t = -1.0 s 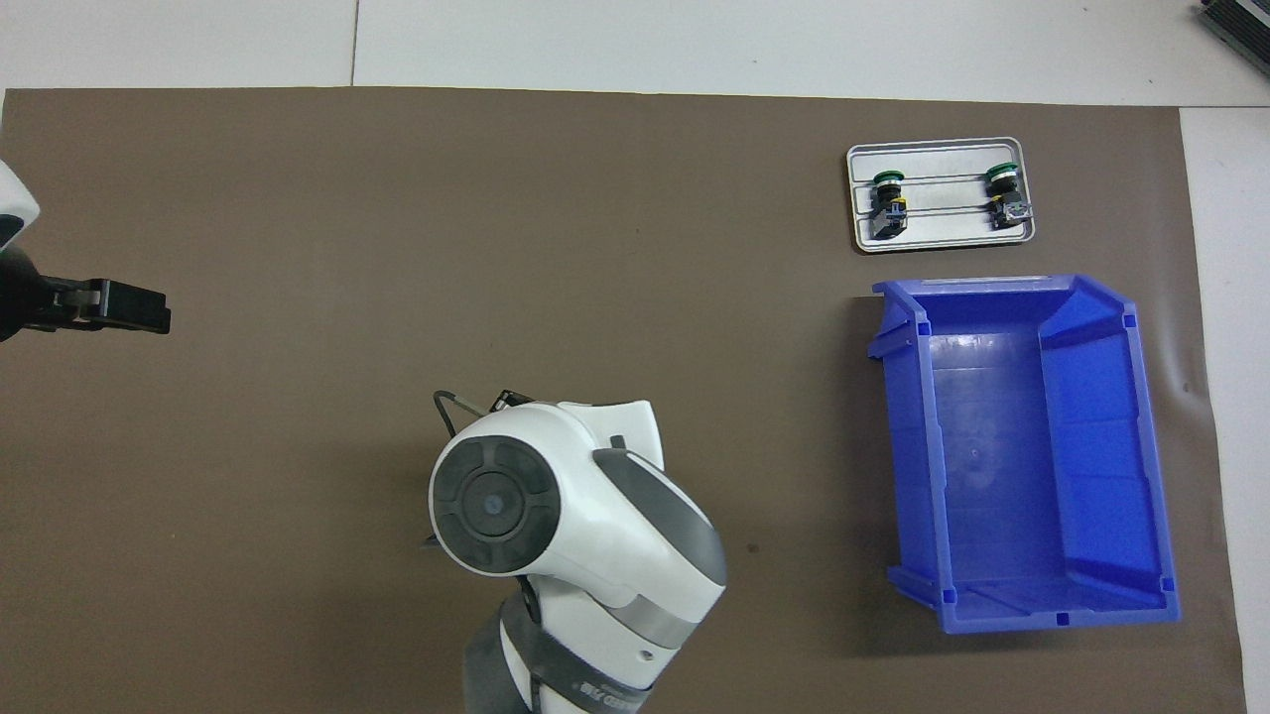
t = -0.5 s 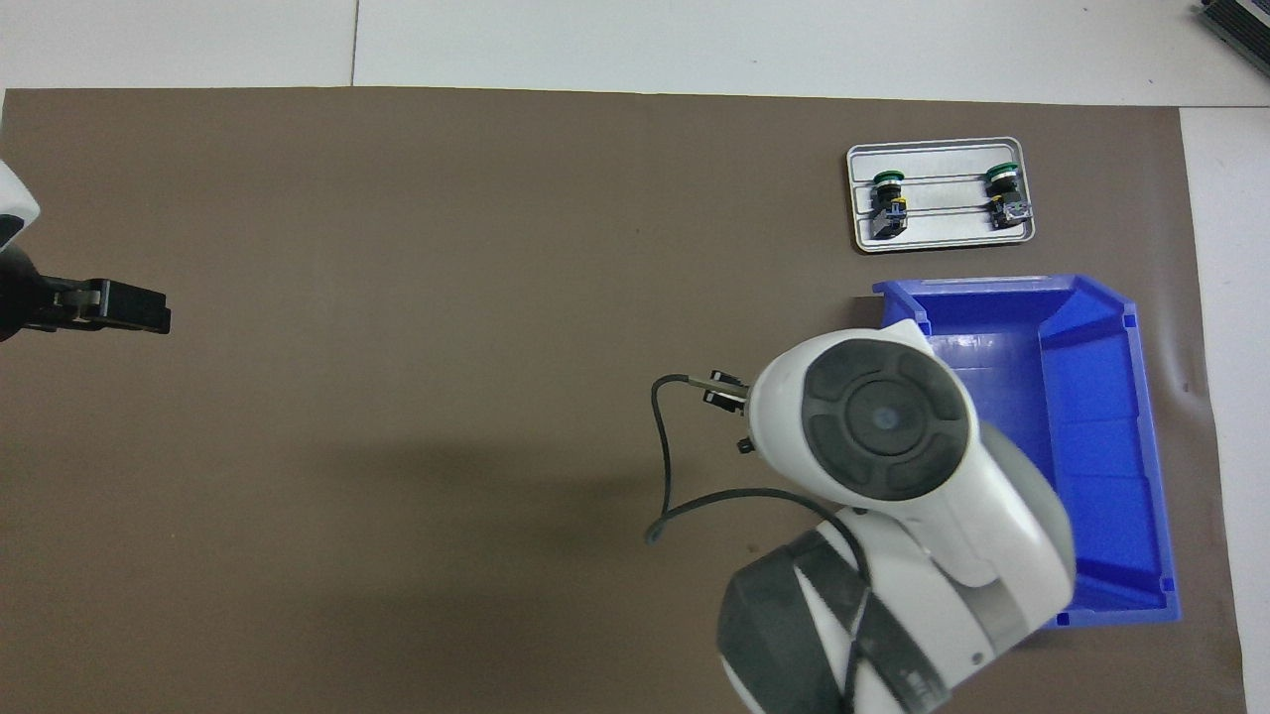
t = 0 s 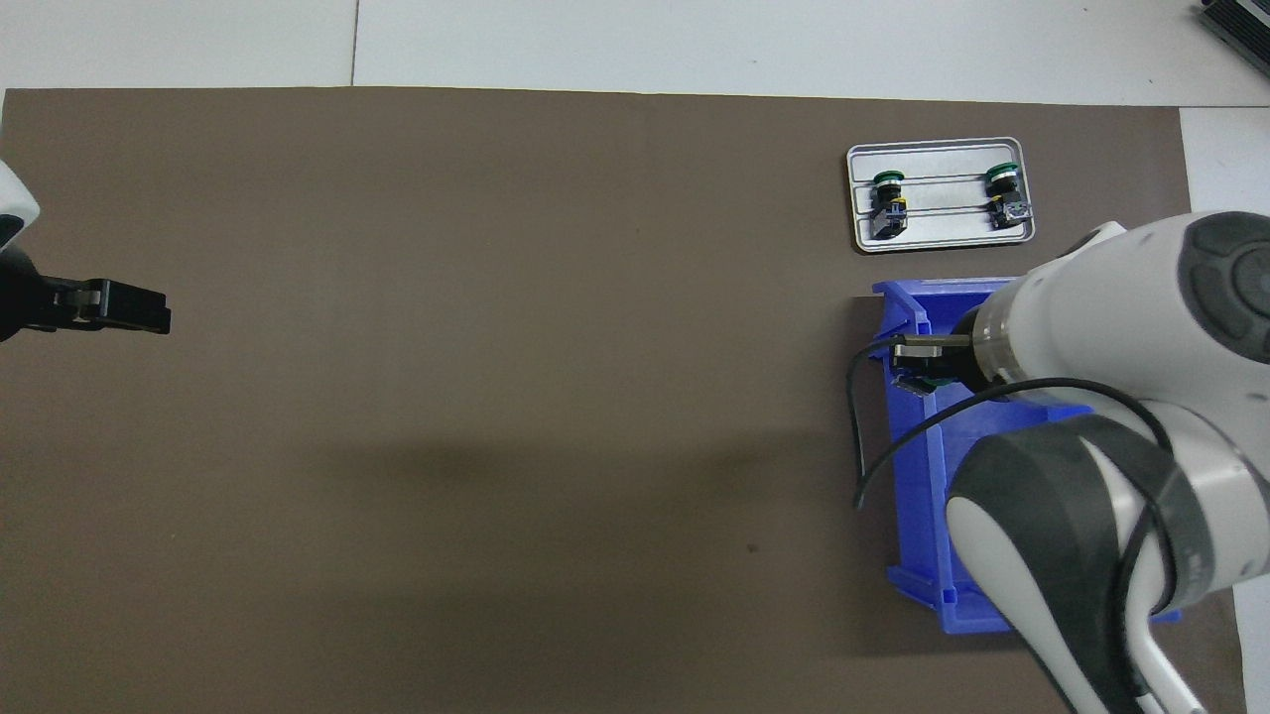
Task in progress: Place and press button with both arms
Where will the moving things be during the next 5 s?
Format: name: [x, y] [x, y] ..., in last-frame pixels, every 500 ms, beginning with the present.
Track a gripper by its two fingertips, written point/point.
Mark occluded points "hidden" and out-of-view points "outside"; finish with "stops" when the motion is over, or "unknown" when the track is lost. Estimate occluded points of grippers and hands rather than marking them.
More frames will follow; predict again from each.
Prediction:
robot's right gripper: [948, 371]/[905, 368] [1050, 329]/[1011, 336] [1016, 311]/[984, 321] [1005, 314]/[976, 326] [998, 329]/[969, 340] [1006, 327]/[960, 342] [1051, 314]/[976, 317] [1122, 298]/[1034, 287] [1177, 304]/[1077, 290] [1143, 323]/[1041, 312] [1151, 325]/[1048, 310]

